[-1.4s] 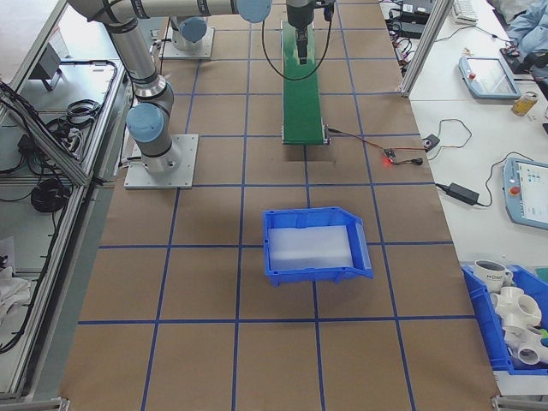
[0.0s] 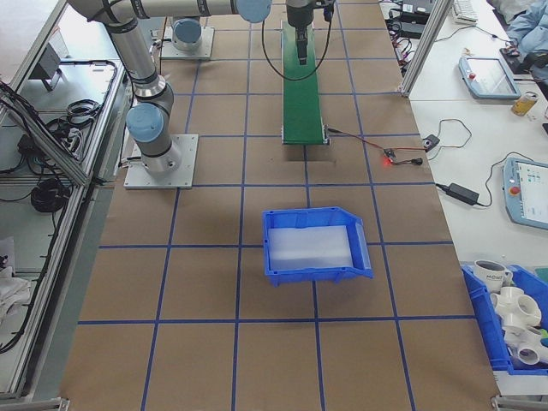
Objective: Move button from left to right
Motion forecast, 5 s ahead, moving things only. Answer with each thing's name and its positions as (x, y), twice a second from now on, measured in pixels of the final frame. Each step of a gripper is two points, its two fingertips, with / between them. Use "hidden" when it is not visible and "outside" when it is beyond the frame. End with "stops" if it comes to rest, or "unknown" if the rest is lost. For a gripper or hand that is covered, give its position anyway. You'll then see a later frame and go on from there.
robot gripper: (303, 64)/(302, 59) (305, 67)/(304, 61) (310, 75)/(309, 69) (317, 88)/(317, 82) (318, 97)/(318, 91) (315, 101)/(315, 95) (314, 101)/(314, 95) (316, 101)/(316, 95) (315, 97)/(315, 91) (313, 90)/(313, 85) (310, 94)/(310, 89)

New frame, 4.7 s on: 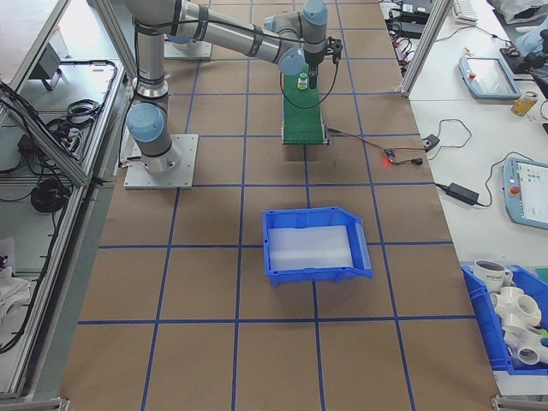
small green and white button: (302, 81) (303, 92) (303, 102) (312, 122) (320, 148) (326, 188) (328, 218) (329, 236) (333, 232) stops
robot gripper: (313, 88)/(313, 83) (309, 97)/(309, 92) (306, 107)/(306, 102) (314, 127)/(314, 122) (321, 153)/(322, 148) (325, 193)/(329, 188) (326, 226)/(325, 219) (330, 236)/(318, 227) (340, 208)/(312, 194) (328, 141)/(309, 124) (311, 97)/(300, 80)

